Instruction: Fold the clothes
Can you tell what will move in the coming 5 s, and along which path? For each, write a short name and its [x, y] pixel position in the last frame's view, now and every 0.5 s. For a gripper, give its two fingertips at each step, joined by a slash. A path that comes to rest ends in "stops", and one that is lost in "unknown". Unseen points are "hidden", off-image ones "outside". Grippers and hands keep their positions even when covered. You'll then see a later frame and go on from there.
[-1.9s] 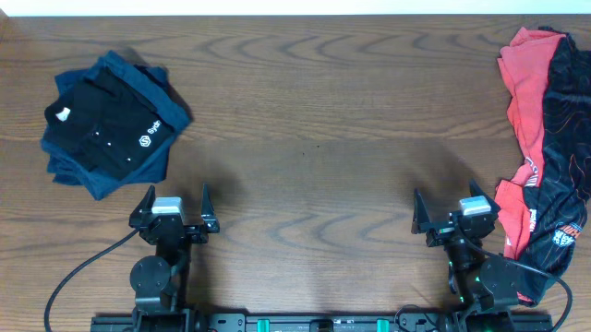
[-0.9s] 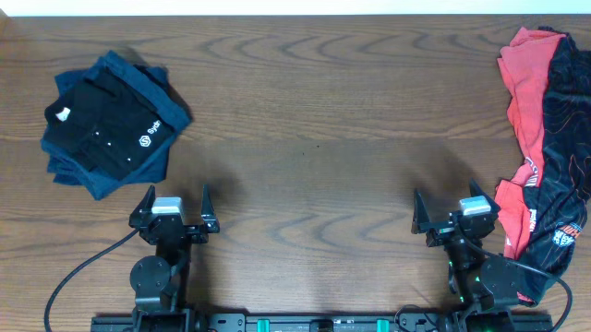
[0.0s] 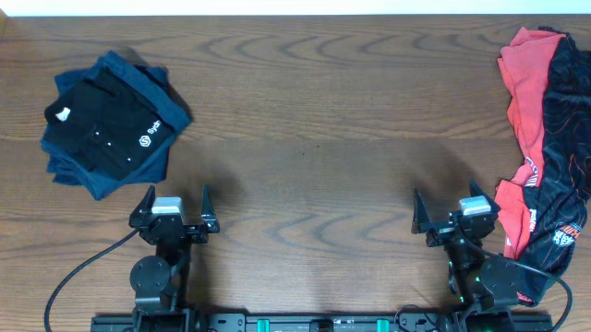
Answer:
red t-shirt: [528, 138] [528, 138] [528, 138] [528, 138] [528, 140] [529, 146] [518, 142] [467, 126] [439, 133] [420, 129] [420, 130]
black patterned jersey: [561, 171] [561, 171] [561, 171] [561, 171] [562, 171] [562, 171] [550, 167] [491, 150] [466, 156] [448, 155] [448, 155]
robot's left gripper: [156, 187]/[205, 186] [157, 188]/[206, 186] [170, 187]/[216, 187] [182, 179]/[226, 177] [187, 186]/[230, 183] [187, 186]/[230, 183] [187, 186]/[230, 183] [187, 186]/[230, 183] [198, 164]/[238, 164] [202, 165]/[241, 164] [240, 154]/[277, 158]
robot's right gripper: [417, 190]/[467, 181] [417, 189]/[467, 181] [423, 191]/[472, 188] [432, 172]/[481, 174] [462, 188]/[507, 199] [493, 208]/[517, 219] [494, 206]/[494, 206] [374, 183]/[374, 183] [340, 139]/[341, 136] [337, 144]/[365, 131] [363, 175]/[387, 170]

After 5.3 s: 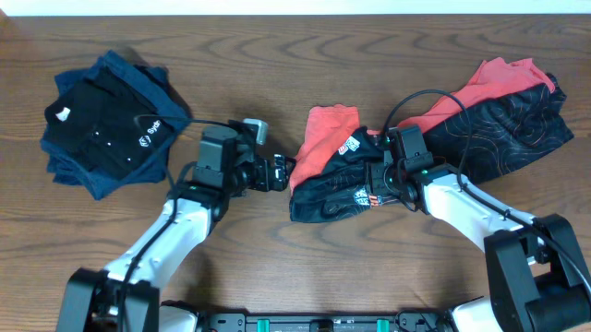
red t-shirt: [420, 131] [417, 135] [417, 136] [412, 143] [408, 148] [402, 149] [392, 148] [391, 148] [369, 146] stops
black patterned jersey: [448, 155] [444, 155] [443, 157] [462, 163] [476, 174] [470, 187] [460, 190] [457, 189] [503, 189] [501, 195] [499, 201]
robot's left gripper: [260, 155]/[295, 161] [271, 157]/[304, 164] [281, 161]/[315, 170] [296, 177]/[306, 180] [299, 181]/[300, 181] [279, 174]/[280, 174] [270, 173]/[271, 173] [268, 172]/[268, 172] [227, 162]/[228, 162] stops
robot's right gripper: [365, 175]/[389, 172] [382, 178]/[382, 178] [394, 186]/[394, 186] [409, 189]/[409, 189] [561, 232]/[564, 234] [532, 182]/[541, 190] [459, 176]/[460, 176] [455, 159]/[457, 159] [569, 197]/[573, 202] [546, 136]/[551, 140] [512, 144]/[516, 145]

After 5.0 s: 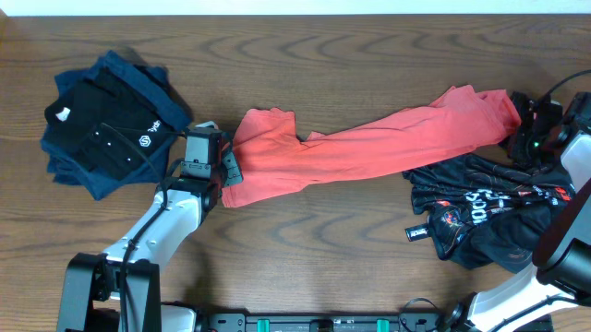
black patterned jersey: [499, 201] [503, 205] [507, 209] [508, 210] [508, 211] [513, 214] [529, 226] [537, 235] stops
robot's left gripper: [224, 162]/[225, 162] [224, 163]/[225, 162] [224, 163]/[225, 162] [225, 163]/[228, 163] [224, 168]/[227, 167] [224, 170]/[227, 170] [224, 171]/[227, 170] [218, 172]/[234, 168] [205, 145]/[245, 136] [226, 128]/[263, 120] [238, 131]/[262, 127]
robot's right gripper: [512, 144]/[516, 145] [533, 157]/[534, 157] outside [487, 120]/[513, 128] [435, 176]/[468, 180] [464, 199]/[464, 199] [560, 219]/[560, 219] [566, 225]/[575, 241] [515, 186]/[530, 200] [488, 182]/[507, 196] [488, 183]/[507, 196]

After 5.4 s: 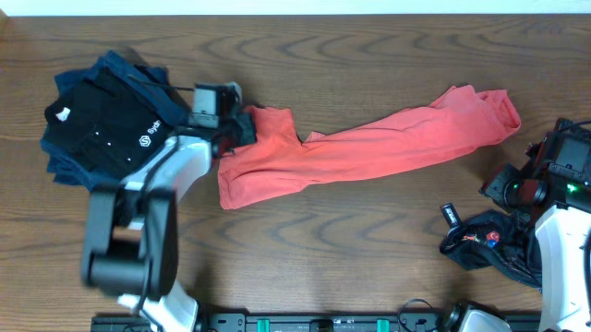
red t-shirt: [368, 147] [369, 149] [365, 159] [345, 172] [339, 178] [337, 180] [337, 180] [334, 178] [379, 118] [354, 152] [342, 170]
robot's left gripper: [249, 125]/[250, 125] [240, 151]/[241, 151] [235, 202]/[236, 202] [237, 241]/[238, 241] [242, 246]/[243, 246] [243, 243]/[243, 243] [243, 240]/[244, 240] [245, 218]/[246, 218] [201, 120]/[202, 120] [197, 128]/[198, 128] [209, 144]/[210, 144]
robot's right gripper: [487, 182]/[509, 197] [482, 174]/[507, 189] [474, 133]/[498, 147] [437, 119]/[464, 128] [425, 100]/[454, 108] [410, 101]/[438, 106] [424, 107]/[426, 107] [437, 111]/[438, 111] [545, 73]/[545, 73] [512, 123]/[512, 123] [476, 156]/[478, 157]

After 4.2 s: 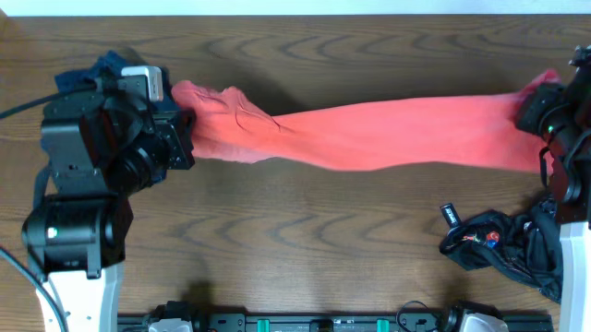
red t-shirt: [369, 130] [344, 167] [342, 172] stops
robot's left gripper: [191, 112]/[192, 112] [203, 140]/[204, 140] [210, 143]/[211, 143] stops
robot's right gripper: [542, 90]/[542, 90] [493, 143]/[493, 143] [473, 158]/[476, 158] [470, 156]/[475, 158] [466, 156]/[472, 158] [463, 155]/[470, 158] [462, 166]/[469, 169] [461, 174]/[470, 178] [465, 179]/[465, 179] [456, 185]/[460, 187] [457, 186]/[457, 186]

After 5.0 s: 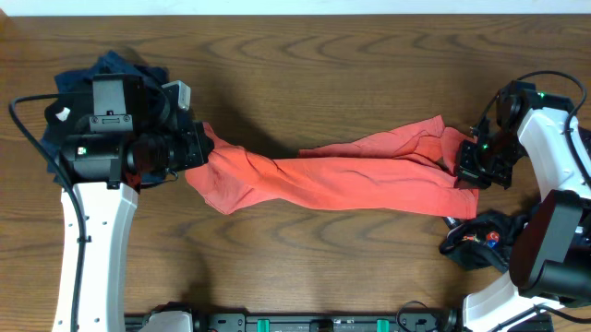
red t-shirt: [338, 174] [346, 169] [349, 162] [347, 153] [348, 133] [358, 77] [359, 30] [350, 42] [348, 58] [351, 66] [354, 80]
robot's left gripper: [210, 143]/[211, 143] [210, 143]/[211, 142] [206, 133]/[207, 133] [160, 114]/[161, 114] [179, 64]/[180, 64] outside outside [178, 16]/[179, 16] [175, 23]/[176, 23] [141, 33]/[142, 33] [152, 28]/[153, 28]
robot's right gripper: [457, 186]/[457, 186] [473, 132]/[474, 133] [500, 120]/[500, 120] outside [556, 73]/[556, 73] [526, 15]/[526, 15] outside [551, 36]/[551, 36] [562, 37]/[562, 37] outside outside

